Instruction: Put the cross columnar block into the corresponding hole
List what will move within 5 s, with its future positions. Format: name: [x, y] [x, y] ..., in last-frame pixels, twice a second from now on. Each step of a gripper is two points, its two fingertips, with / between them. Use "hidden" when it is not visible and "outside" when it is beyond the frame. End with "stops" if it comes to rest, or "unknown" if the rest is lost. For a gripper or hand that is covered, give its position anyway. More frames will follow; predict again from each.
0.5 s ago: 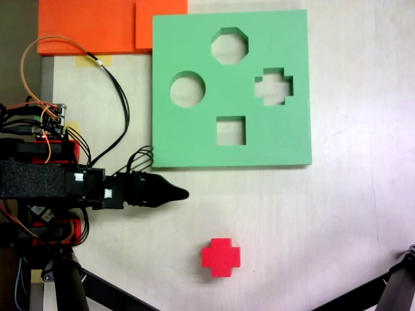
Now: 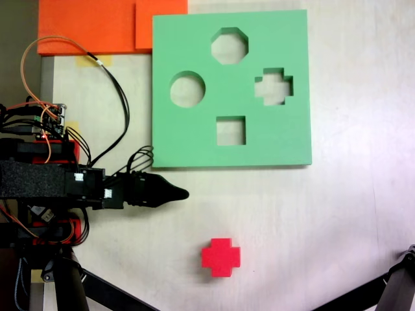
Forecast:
red cross-shaped block: [221, 257] [221, 257] [221, 257] [221, 257] [221, 257] [221, 257] [222, 256] [223, 255] [211, 224] [191, 173] [208, 129]
black robot gripper: [189, 194]/[187, 194] [181, 218]/[182, 201] [173, 242]/[177, 209] [165, 266]/[172, 217] [196, 278]/[202, 226] [216, 283]/[221, 233] [218, 279]/[223, 235] [221, 274]/[224, 238] [206, 242]/[208, 207] [179, 191]/[181, 155] [194, 148]/[196, 112]

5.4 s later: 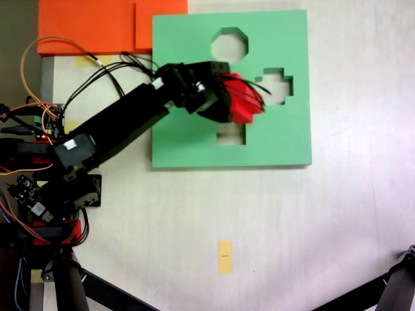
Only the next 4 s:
red cross-shaped block: [240, 98] [252, 91] [264, 83] [271, 80] [274, 81] stops
black robot gripper: [228, 118]/[230, 82] [241, 110]/[243, 75] [254, 103]/[256, 68] [262, 100]/[264, 65] [268, 101]/[270, 65] [266, 106]/[264, 64] [235, 134]/[217, 85] [187, 188]/[166, 161] [188, 200]/[173, 185]

